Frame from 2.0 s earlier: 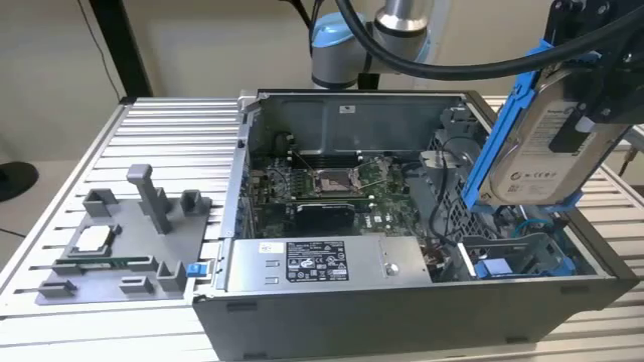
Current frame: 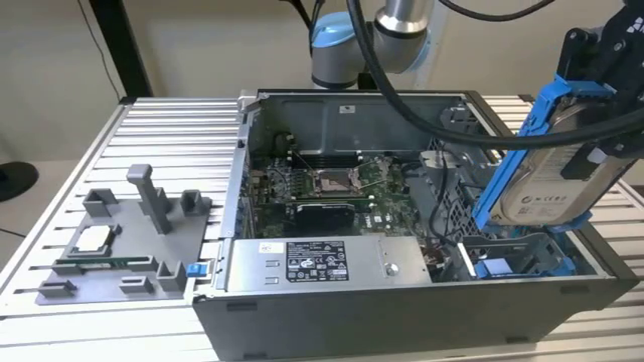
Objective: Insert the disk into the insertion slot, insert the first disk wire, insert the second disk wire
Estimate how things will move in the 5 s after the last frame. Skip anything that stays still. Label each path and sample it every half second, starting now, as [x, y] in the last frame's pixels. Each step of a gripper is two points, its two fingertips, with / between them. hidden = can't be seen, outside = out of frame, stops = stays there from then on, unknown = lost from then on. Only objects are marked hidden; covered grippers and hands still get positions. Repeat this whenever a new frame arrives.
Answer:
hard disk in blue caddy: [558, 159] [556, 167] [553, 175] [551, 182] [548, 189] [543, 194] [539, 199] [534, 204] [532, 208] [528, 214] [524, 219]
gripper: [562, 166]/[562, 166] [563, 177]/[563, 177] [563, 183]/[563, 183] [561, 189]/[561, 189] [557, 195]/[557, 195] [551, 198]/[551, 198] [545, 202]/[545, 202] [541, 205]/[541, 205] [538, 209]/[538, 209] [534, 214]/[534, 214] [530, 219]/[530, 219]

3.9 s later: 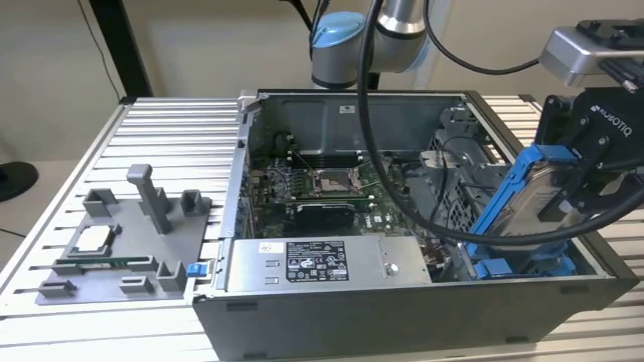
hard disk in blue caddy: [532, 207] [529, 213] [525, 218] [520, 223] [517, 231] [502, 267] [499, 275] stops
gripper: [539, 208]/[539, 208] [535, 213]/[535, 213] [531, 218]/[531, 218] [529, 221]/[529, 221] [529, 221]/[529, 221] [517, 184]/[558, 249] [517, 184]/[558, 248] [522, 176]/[565, 241] [515, 171]/[557, 236] [505, 166]/[543, 228] [501, 165]/[537, 226]

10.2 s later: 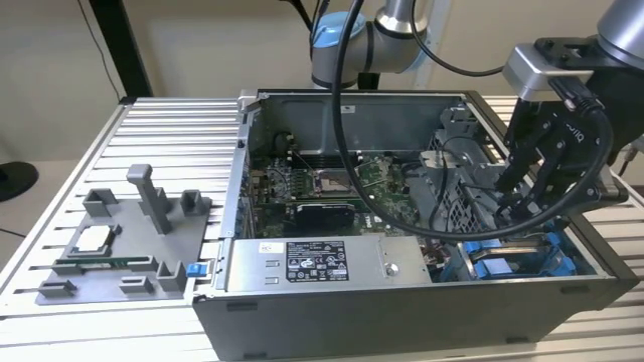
gripper: [500, 165]/[533, 227] [499, 164]/[532, 226] [498, 162]/[529, 224] [498, 162]/[530, 224] [498, 162]/[530, 224] [498, 161]/[530, 223] [499, 159]/[530, 221] [499, 158]/[530, 220] [499, 158]/[530, 220] [507, 194]/[507, 194] [508, 196]/[508, 196]

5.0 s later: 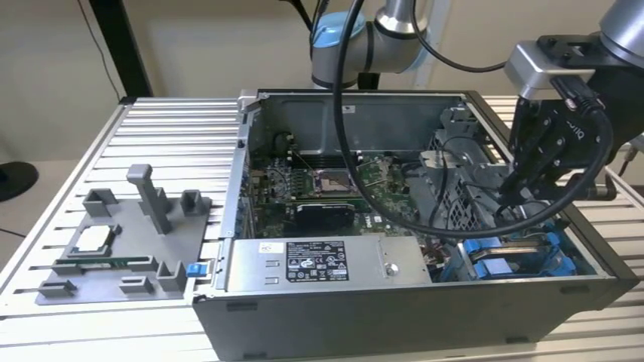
black disk wire: [491, 193] [492, 195] [494, 197] [495, 198] [496, 199] [497, 200] [498, 201] stops
gripper: [508, 196]/[508, 196] [510, 199]/[510, 199] [512, 203]/[512, 203] [515, 206]/[515, 206] [518, 209]/[518, 209] [520, 211]/[520, 211] [522, 213]/[522, 213] [523, 216]/[523, 216] [525, 219]/[525, 219] stops

